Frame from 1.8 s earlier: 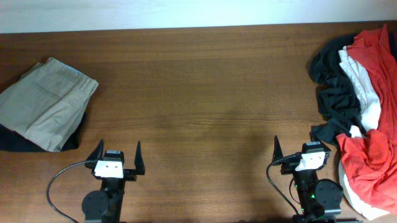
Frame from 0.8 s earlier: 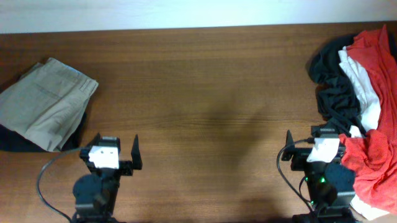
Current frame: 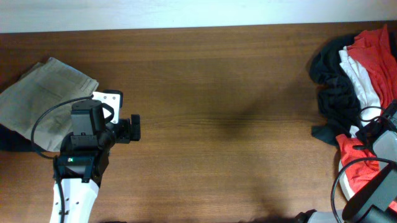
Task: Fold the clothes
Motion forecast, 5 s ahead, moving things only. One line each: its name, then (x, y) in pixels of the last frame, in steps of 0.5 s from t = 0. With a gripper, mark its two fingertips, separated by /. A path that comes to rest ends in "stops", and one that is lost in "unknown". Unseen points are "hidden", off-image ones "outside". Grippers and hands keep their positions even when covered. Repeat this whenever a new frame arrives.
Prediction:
red printed T-shirt: (374, 124) (338, 108) (297, 111) (252, 99) (186, 81) (185, 81) (182, 80) (178, 80) (177, 82) (189, 74) (208, 62)
dark navy garment: (336, 90) (336, 90) (342, 84) (323, 91) (300, 99) (300, 99) (301, 99) (311, 99) (350, 103) (361, 105) (357, 108)
white garment: (364, 130) (363, 139) (359, 139) (352, 134) (344, 127) (344, 127) (346, 128) (351, 133) (366, 144) stops
robot's left gripper: (103, 116)/(136, 117) (103, 116)/(136, 117) (163, 119)/(188, 124) (179, 113)/(179, 113) (152, 126)/(176, 114) (205, 137)/(231, 128) (181, 129)/(181, 129) (98, 126)/(98, 126) (98, 126)/(98, 126) (98, 123)/(98, 123) (48, 42)/(48, 42)
robot's right gripper: (375, 143)/(377, 145) (278, 87)/(278, 87) (287, 85)/(320, 88) (299, 89)/(332, 96) (301, 90)/(335, 96) (301, 91)/(335, 97) (301, 91)/(335, 97) (277, 95)/(277, 95) (334, 86)/(348, 94) (256, 92)/(260, 92) (351, 13)/(351, 13)

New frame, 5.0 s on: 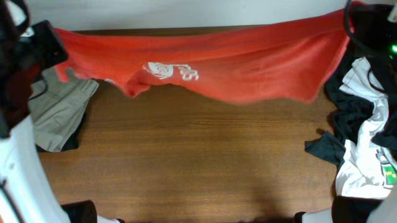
red printed T-shirt: (208, 62) (206, 85) (211, 76) (210, 96) (208, 104) (207, 89) (207, 90) (203, 115) (201, 121) (201, 121) (201, 125)
robot's left gripper: (48, 42)/(48, 42) outside (126, 87)/(126, 87) (130, 152)/(130, 152) (119, 147)/(119, 147) (125, 97)/(130, 95) (122, 142)/(132, 138) (103, 165)/(105, 164) (127, 74)/(147, 75) (147, 71)/(147, 71) (148, 88)/(148, 88)
robot's right gripper: (351, 13)/(351, 13) outside (308, 94)/(309, 94) (308, 149)/(308, 149) (319, 135)/(319, 135) (299, 82)/(309, 86) (306, 116)/(308, 116) (312, 139)/(320, 141) (298, 108)/(318, 114) (289, 83)/(305, 86) (284, 77)/(285, 77)

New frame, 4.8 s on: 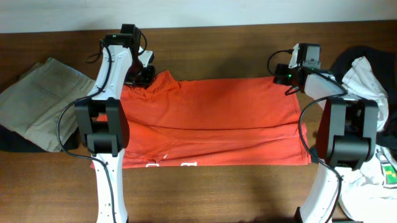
red printed T-shirt: (201, 123) (201, 131) (203, 142) (203, 144) (203, 144) (203, 144) (202, 144) (200, 143) (197, 143) stops
robot's left gripper: (148, 86)/(148, 86) (127, 94)/(127, 94) (125, 141)/(125, 141) (126, 150)/(129, 150) (126, 138)/(134, 137) (128, 135)/(137, 134) (125, 138)/(140, 136) (124, 139)/(141, 137) (123, 138)/(140, 136) (122, 138)/(141, 136) (140, 143)/(143, 143)
robot's right gripper: (276, 73)/(291, 76) (306, 106)/(307, 106) (311, 131)/(313, 132) (311, 133)/(314, 133) (306, 131)/(314, 132) (316, 137)/(323, 141) (294, 130)/(310, 135) (303, 138)/(303, 138) (244, 129)/(247, 128) (230, 132)/(243, 127) (252, 125)/(269, 123)

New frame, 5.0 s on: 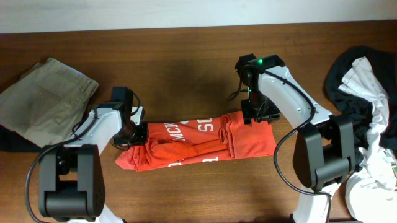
red printed T-shirt: (198, 142) (172, 133) (185, 134) (189, 134) (187, 131) (170, 121) (118, 114) (66, 107) (36, 102) stops
robot's left gripper: (137, 144)/(143, 143) (138, 111)/(138, 111) (213, 122)/(225, 126) (135, 95)/(149, 92) (148, 111)/(168, 109) (122, 71)/(122, 71) outside/(10, 92) (85, 66)/(114, 61) (99, 108)/(131, 104) (84, 158)/(123, 156) (88, 171)/(126, 169)
robot's right gripper: (252, 125)/(268, 123) (294, 121)/(311, 123) (292, 122)/(310, 123) (183, 124)/(195, 115) (225, 141)/(241, 135) (244, 125)/(261, 122) (244, 126)/(262, 122) (257, 100)/(283, 105) (281, 95)/(313, 96) (289, 135)/(324, 134) (285, 138)/(320, 133)

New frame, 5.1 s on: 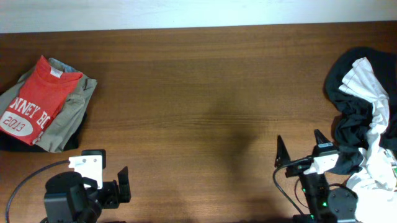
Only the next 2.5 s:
robot's left gripper: (88, 171)/(126, 169) (88, 171)/(126, 169) (86, 172)/(125, 171) (98, 141)/(132, 140) stops
robot's right gripper: (279, 136)/(313, 130) (273, 137)/(305, 132) stops

